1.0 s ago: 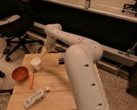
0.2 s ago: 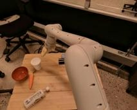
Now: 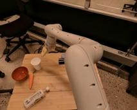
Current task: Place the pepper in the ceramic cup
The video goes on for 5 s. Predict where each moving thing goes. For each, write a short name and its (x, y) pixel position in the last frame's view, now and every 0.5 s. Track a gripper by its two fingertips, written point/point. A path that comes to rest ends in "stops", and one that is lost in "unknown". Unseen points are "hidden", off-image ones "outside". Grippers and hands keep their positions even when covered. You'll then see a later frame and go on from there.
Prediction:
robot's right gripper: (42, 56)/(52, 50) (42, 56)/(52, 50) (42, 56)/(52, 50) (42, 56)/(52, 50) (42, 57)/(51, 51) (36, 61)/(46, 55) (32, 71)/(44, 62) (22, 84)/(35, 72) (21, 85)/(33, 73) (22, 87)/(33, 75) (23, 86)/(34, 75)

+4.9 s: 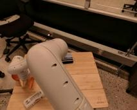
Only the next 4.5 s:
orange pepper: (31, 80) (31, 82) (32, 82) (34, 81) (34, 73) (33, 63) (31, 58) (30, 57) (30, 57) (32, 58)
robot's right gripper: (23, 86)/(34, 75) (24, 85)/(34, 76) (26, 83)/(33, 77) (28, 81)/(34, 75) (30, 74)/(37, 69) (27, 61)/(35, 57) (23, 54)/(31, 50) (22, 54)/(29, 50) (23, 54)/(30, 50) (25, 55)/(32, 51)

